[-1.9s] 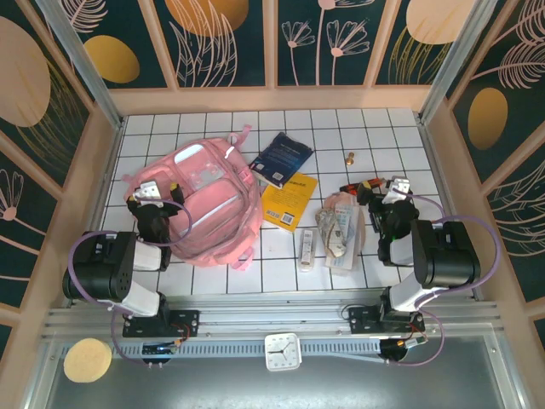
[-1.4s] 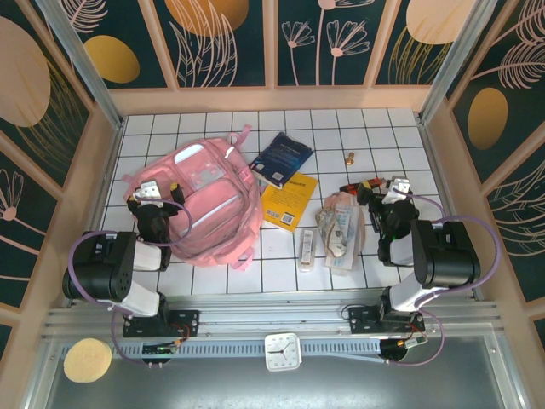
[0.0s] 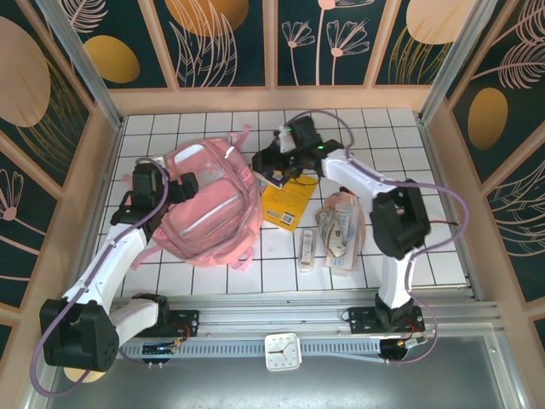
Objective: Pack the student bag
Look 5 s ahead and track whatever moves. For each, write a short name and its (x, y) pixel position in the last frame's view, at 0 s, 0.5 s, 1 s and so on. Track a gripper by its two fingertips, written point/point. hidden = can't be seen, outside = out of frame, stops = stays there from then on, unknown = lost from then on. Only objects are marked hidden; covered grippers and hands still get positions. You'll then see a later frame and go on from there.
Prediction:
pink backpack: (198, 201) (198, 201) (198, 202) (198, 203) (198, 202) (200, 202) (200, 207) (199, 213) (198, 212) (198, 209) (197, 207)
robot's left gripper: (160, 186)/(188, 179) (184, 207)/(213, 205) (182, 211)/(212, 208) (208, 212)/(237, 219) (225, 212)/(237, 216) (227, 195)/(228, 195) (218, 205)/(218, 206) (214, 206)/(215, 207) (208, 195)/(208, 196) (197, 176)/(197, 176) (198, 177)/(199, 178)
robot's right gripper: (254, 167)/(275, 171) (245, 188)/(262, 191) (253, 200)/(260, 202) (255, 204)/(258, 205) (255, 203)/(257, 204) (254, 195)/(264, 198) (264, 173)/(274, 178) (253, 182)/(263, 187) (246, 179)/(256, 184) (267, 174)/(270, 173) (259, 179)/(261, 174)

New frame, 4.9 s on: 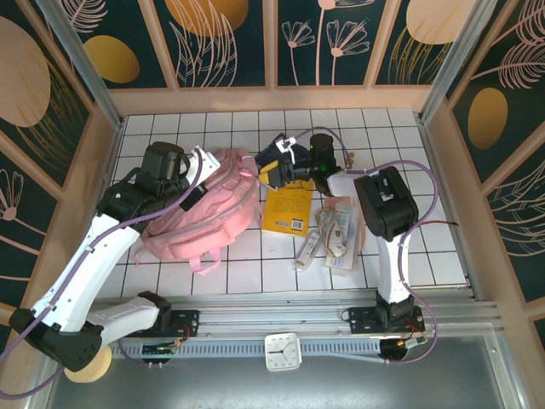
pink backpack: (198, 207) (197, 207) (197, 207) (197, 206) (196, 206) (197, 208) (199, 203) (203, 204) (203, 198) (208, 185) (217, 177)
robot's left gripper: (198, 177)/(199, 178) (198, 176)/(198, 177) (197, 177)/(198, 178) (196, 177)/(197, 178) (195, 178)/(196, 178) (194, 178)/(195, 179) (203, 173)/(203, 173) (210, 181)/(210, 181) (216, 181)/(217, 181) (237, 162)/(238, 162) (253, 153)/(253, 153)
robot's right gripper: (260, 178)/(261, 173) (257, 185)/(257, 181) (260, 182)/(259, 181) (261, 184)/(258, 182) (258, 185)/(257, 184) (259, 184)/(259, 184) (262, 182)/(263, 182) (268, 193)/(268, 193) (267, 200)/(268, 199) (264, 207)/(264, 207) (259, 211)/(259, 210)

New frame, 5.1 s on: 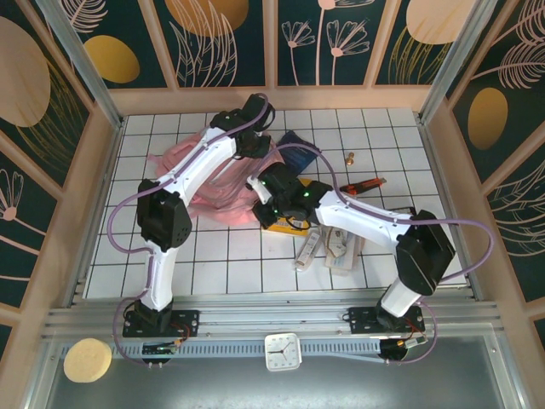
pink backpack: (220, 176) (235, 172) (234, 173) (238, 172) (238, 170) (238, 167) (238, 168) (238, 168) (238, 169) (238, 169) (232, 166)
dark blue book: (290, 157) (298, 154) stops
robot's left gripper: (254, 151)/(255, 151) (266, 143)/(266, 143) (265, 146)/(266, 146) (262, 146)/(270, 146) (252, 164)/(260, 166) (259, 183)/(259, 183) (258, 172)/(269, 174) (217, 146)/(236, 146) (216, 177)/(234, 180) (220, 177)/(237, 181) (221, 178)/(237, 182)
robot's right gripper: (256, 213)/(257, 212) (231, 223)/(231, 223) (209, 214)/(209, 214) (230, 223)/(230, 222) (228, 223)/(229, 222) (216, 222)/(216, 222) (204, 225)/(218, 212) (237, 182)/(259, 178) (265, 168)/(288, 176) (273, 174)/(295, 181) (281, 174)/(281, 174)

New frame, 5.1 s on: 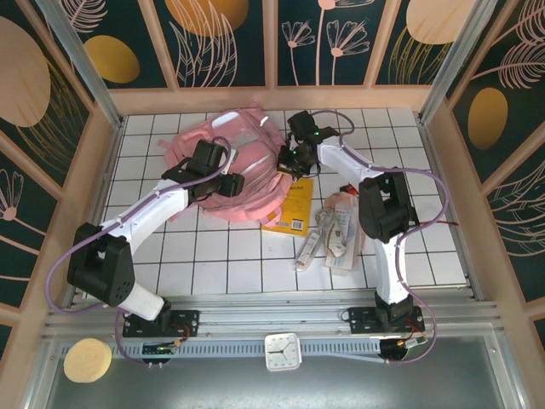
pink backpack: (231, 165) (230, 164) (231, 164) (228, 164) (223, 163) (223, 160) (223, 160) (217, 158) stops
robot's left gripper: (222, 178)/(238, 183) (232, 169)/(253, 180) (242, 164)/(242, 164) (233, 164)/(234, 165) (234, 165)/(234, 166) (235, 166)/(236, 167) (236, 167)/(236, 167) (225, 161)/(230, 163) (238, 99)/(266, 99) (268, 141)/(288, 137) (275, 139)/(291, 135)
robot's right gripper: (280, 172)/(280, 172) (268, 145)/(268, 146) (265, 139)/(269, 142) (305, 131)/(327, 146) (301, 165)/(319, 179) (300, 164)/(314, 177) (296, 158)/(304, 167) (296, 159)/(303, 165) (304, 153)/(313, 162) (301, 157)/(310, 166) (297, 159)/(307, 167)

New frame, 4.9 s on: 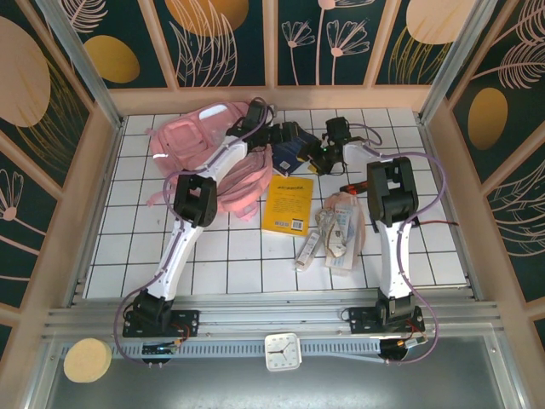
pink backpack: (215, 157) (215, 157) (215, 157) (214, 158) (212, 156) (211, 155) (211, 155) (214, 157) (217, 160) (220, 166) (223, 172)
dark blue book: (292, 149) (292, 149) (293, 147) (294, 148) (303, 149) (308, 149) (309, 149) (307, 147) (301, 146) (281, 151) (261, 156)
robot's left gripper: (274, 137)/(292, 132) (277, 140)/(285, 138) (279, 141)/(286, 139) (266, 138)/(288, 138) (240, 178)/(265, 190) (242, 166)/(266, 179) (248, 168)/(270, 179) (256, 173)/(259, 175) (257, 154)/(257, 154) (248, 137)/(249, 137) (246, 140)/(246, 140)
robot's right gripper: (299, 160)/(308, 169) (292, 155)/(300, 164) (290, 154)/(291, 156) (295, 151)/(296, 152) (308, 150)/(310, 152) (310, 156)/(312, 157) (310, 158)/(312, 159) (310, 158)/(312, 159) (306, 149)/(307, 150) (288, 173)/(289, 174) (257, 184)/(258, 185)

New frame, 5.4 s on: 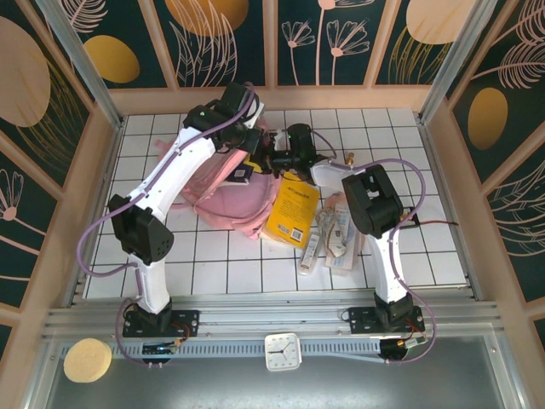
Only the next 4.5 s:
pink backpack: (225, 176) (226, 176) (224, 176) (220, 175) (213, 167) stops
dark blue book: (245, 160) (239, 162) (234, 164) (232, 166) hidden hidden hidden hidden hidden hidden
yellow book: (291, 212) (292, 213) (291, 213) (290, 213) (290, 214) (290, 214) (288, 213) (281, 207) (288, 209) (285, 210)
patterned beige pouch: (331, 233) (331, 233) (331, 233) (331, 233) (331, 234) (332, 241) stops
clear pack of pens: (343, 236) (343, 236) (343, 236) (343, 236) (344, 237) (353, 242) (358, 245) stops
robot's left gripper: (251, 140)/(251, 140) (262, 137)/(263, 137) (257, 136)/(258, 136) (254, 156)/(254, 156) (256, 161)/(274, 164) (274, 191)/(287, 192) (275, 209)/(282, 209) (275, 207)/(280, 206) (278, 208)/(282, 207) (274, 206)/(286, 205)
robot's right gripper: (245, 162)/(246, 164) (233, 161)/(234, 163) (243, 167)/(256, 176) (267, 170)/(282, 177) (296, 195)/(311, 204) (303, 212)/(318, 220) (301, 213)/(313, 221) (295, 202)/(302, 206) (279, 194)/(286, 197) (297, 200)/(309, 206)

